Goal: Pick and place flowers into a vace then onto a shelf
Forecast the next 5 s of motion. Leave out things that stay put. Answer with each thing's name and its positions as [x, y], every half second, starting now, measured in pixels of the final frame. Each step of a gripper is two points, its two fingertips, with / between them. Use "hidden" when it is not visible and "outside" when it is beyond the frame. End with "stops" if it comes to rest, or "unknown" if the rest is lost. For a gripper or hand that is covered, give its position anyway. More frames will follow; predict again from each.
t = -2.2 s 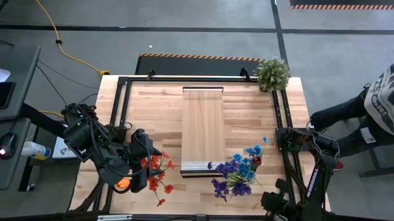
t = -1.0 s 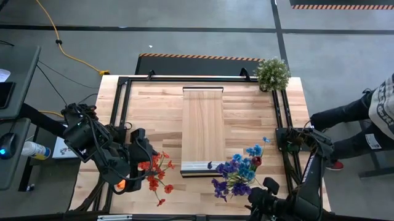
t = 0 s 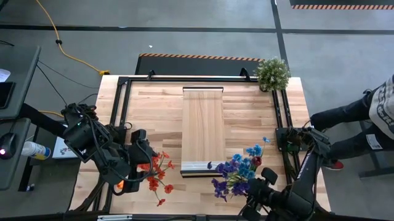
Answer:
robot's left gripper: [157, 155]/[156, 175] [157, 158]/[154, 177] [157, 158]/[154, 178] [157, 158]/[154, 178] [157, 158]/[154, 178] [157, 158]/[154, 178] [157, 158]/[154, 178] [157, 158]/[154, 178] [156, 159]/[153, 179] [180, 154]/[175, 177] [200, 164]/[195, 182]
robot's right gripper: [243, 191]/[246, 184] [239, 185]/[242, 179] [239, 183]/[241, 180] [241, 184]/[242, 183] [237, 190]/[237, 190] [235, 198]/[235, 198] [234, 202]/[234, 200] [234, 210]/[235, 203] [234, 220]/[235, 211] outside/[237, 213] outside/[257, 215]

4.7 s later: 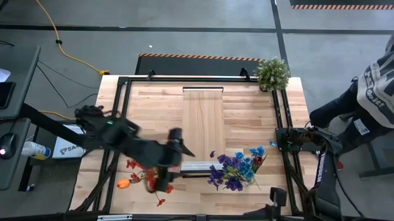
robot's left gripper: [194, 155]/[189, 177] [206, 163]/[202, 181] [218, 157]/[217, 174] [228, 160]/[225, 178] [239, 169]/[235, 187] [244, 164]/[241, 182] [241, 160]/[237, 178] [238, 156]/[234, 174] [211, 161]/[208, 179] [208, 170]/[206, 187] [216, 169]/[216, 185]
robot's right gripper: outside/[241, 215] outside/[265, 216] outside/[270, 215] [269, 220]/[271, 211] [269, 220]/[272, 211] [270, 220]/[273, 210] [274, 218]/[277, 208] [277, 220]/[280, 210] stops

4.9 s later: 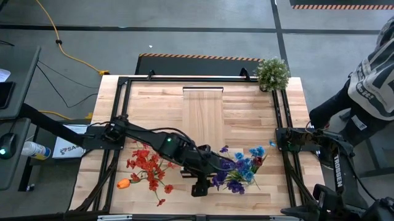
robot's left gripper: [213, 169]/[213, 186] [229, 167]/[228, 184] [237, 169]/[236, 186] [240, 168]/[239, 185] [241, 172]/[239, 188] [230, 167]/[228, 184] [226, 158]/[223, 176] [206, 152]/[199, 171] [163, 150]/[158, 169] [138, 147]/[135, 167] [127, 168]/[125, 187]
robot's right gripper: outside/[280, 212] outside/[282, 214] outside/[282, 214] outside/[282, 214] outside/[282, 216] outside/[282, 216] outside/[282, 214] outside/[283, 215] outside/[283, 215] [274, 219]/[276, 209] [267, 213]/[270, 204]

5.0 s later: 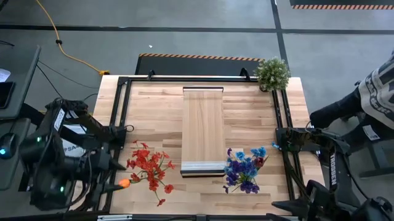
robot's left gripper: [127, 168]/[125, 187] [116, 193]/[113, 212] [124, 201]/[124, 220] [141, 195]/[143, 215] [144, 209]/outside [146, 218]/outside [140, 219]/outside [141, 208]/outside [141, 203]/[149, 215] [149, 196]/[158, 208] [153, 200]/[162, 212]
robot's right gripper: [267, 213]/[270, 204] [263, 209]/[266, 200] [257, 203]/[261, 194] [257, 204]/[261, 194] [260, 207]/[263, 198] [259, 208]/[263, 199] [259, 208]/[263, 199] [259, 208]/[263, 199] [259, 209]/[262, 200] [259, 209]/[262, 201] [265, 215]/[268, 206]

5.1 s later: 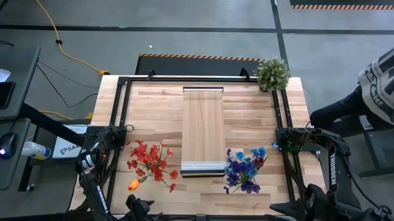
vase of red and orange flowers: [151, 164] [151, 164] [151, 164] [151, 164] [151, 164] [151, 164] [152, 163] [152, 159] [153, 155] stops
robot's left gripper: [153, 201]/[163, 213] [151, 203]/[160, 214] [150, 191]/[161, 199] [151, 187]/[161, 196] [154, 187]/[164, 197] [154, 188]/[165, 199] [151, 183]/[162, 194] [154, 171]/[166, 179] [149, 176]/[161, 184] [151, 176]/[163, 184] [147, 175]/[160, 183]

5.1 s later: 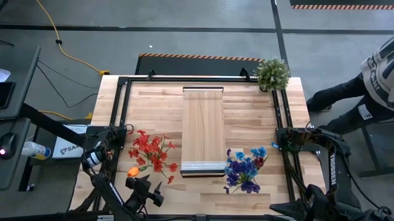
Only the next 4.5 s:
robot's left gripper: [148, 175]/[161, 182] [152, 174]/[163, 184] [151, 168]/[163, 177] [151, 164]/[163, 173] [154, 157]/[166, 165] [156, 154]/[168, 162] [157, 153]/[169, 163] [156, 154]/[168, 163] [154, 156]/[165, 163] [158, 157]/[165, 162]

